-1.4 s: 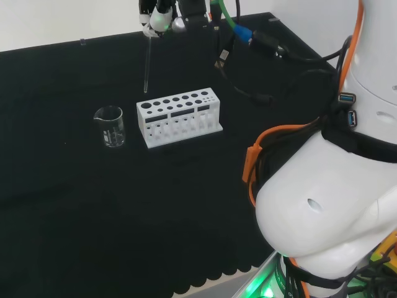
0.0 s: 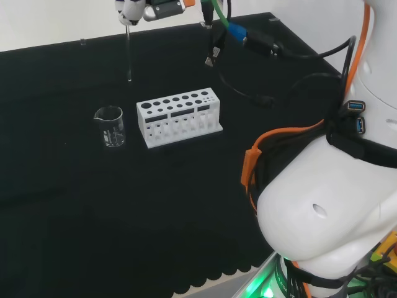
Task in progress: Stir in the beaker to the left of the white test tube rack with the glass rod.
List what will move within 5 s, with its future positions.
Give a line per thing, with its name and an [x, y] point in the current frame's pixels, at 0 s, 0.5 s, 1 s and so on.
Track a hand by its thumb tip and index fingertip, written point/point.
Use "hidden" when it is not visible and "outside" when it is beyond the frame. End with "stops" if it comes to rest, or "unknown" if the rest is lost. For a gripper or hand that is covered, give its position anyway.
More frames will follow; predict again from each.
glass rod: [128, 50] [105, 59] [83, 71] [88, 72] [96, 70] [93, 71] [105, 78] [112, 81] [111, 91] [107, 102] [100, 103]
robot hand: [130, 22]/[124, 21] [108, 29]/[101, 28] [87, 40]/[79, 40] [91, 42]/[84, 41] [101, 40]/[93, 39] [97, 40]/[89, 40] [106, 49]/[99, 48] [113, 53]/[106, 52] [117, 62]/[109, 61] [110, 75]/[103, 74] [101, 76]/[93, 76]

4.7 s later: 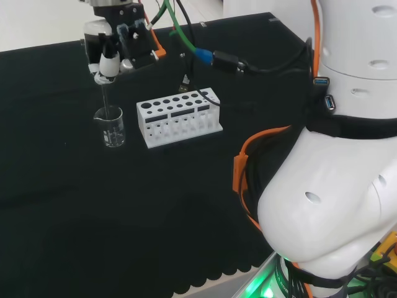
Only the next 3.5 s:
glass rod: [106, 106] [96, 101] [106, 96] [115, 97] [109, 101] [104, 106] [107, 103] [105, 92]
robot hand: [108, 80]/[100, 79] [96, 74]/[89, 73] [107, 68]/[100, 68] [118, 70]/[110, 70] [113, 74]/[105, 74] [107, 80]/[100, 79] [109, 76]/[102, 76] [107, 65]/[100, 64]

